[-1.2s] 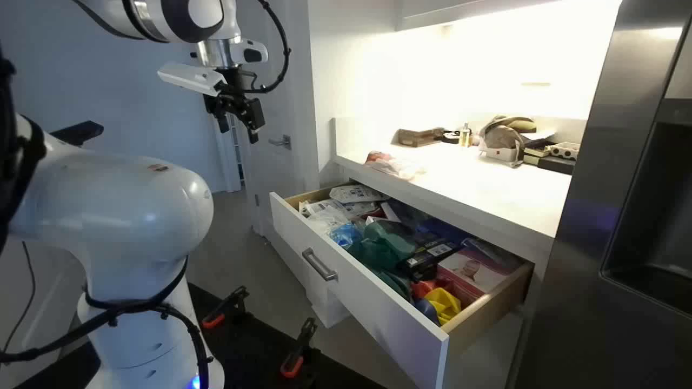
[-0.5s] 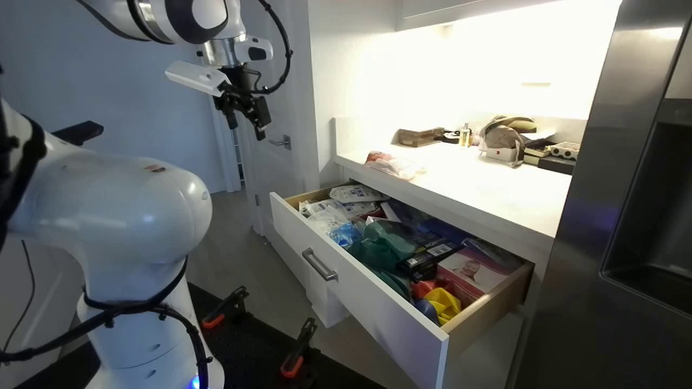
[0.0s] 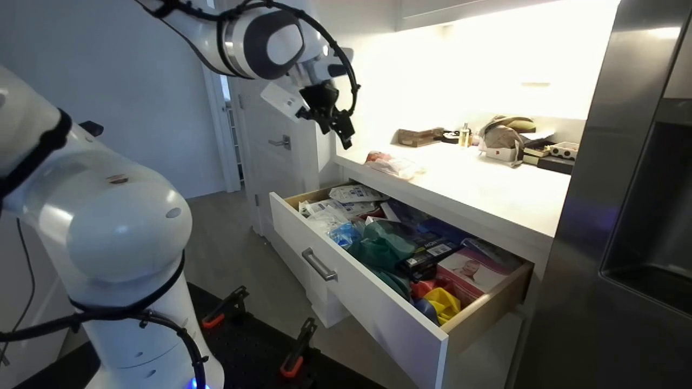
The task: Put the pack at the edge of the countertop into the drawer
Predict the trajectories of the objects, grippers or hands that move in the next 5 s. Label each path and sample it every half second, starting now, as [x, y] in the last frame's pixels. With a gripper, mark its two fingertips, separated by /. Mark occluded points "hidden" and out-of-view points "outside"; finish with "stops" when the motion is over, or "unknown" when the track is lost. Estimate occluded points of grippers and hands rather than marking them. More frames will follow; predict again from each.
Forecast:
pink Hello baby pack: [394, 165] [394, 165] [394, 165] [394, 165] [394, 165] [394, 165] [395, 165] [398, 164] [394, 148] [391, 132] [387, 118]
gripper: [347, 146]/[326, 133] [399, 157]/[382, 142] [432, 164]/[415, 150] [429, 167]/[414, 153] [426, 178]/[412, 163] [429, 175]/[421, 166] [426, 171]/[426, 171] [432, 169]/[432, 169] [443, 129]/[443, 129] [423, 98]/[423, 98] [396, 81]/[396, 80]

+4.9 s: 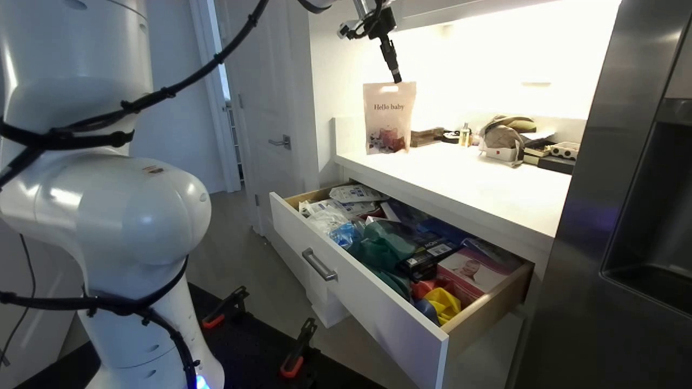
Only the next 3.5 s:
pink Hello baby pack: [388, 118] [382, 121] [370, 134] [359, 150] [351, 171] [344, 192] [341, 202] [341, 202]
gripper: [398, 82]/[398, 82] [390, 79]/[390, 79] [377, 99]/[377, 99] [365, 109]/[365, 109] [353, 122]/[353, 122] [350, 131]/[350, 131] [384, 149]/[385, 145] [417, 158]/[418, 146]

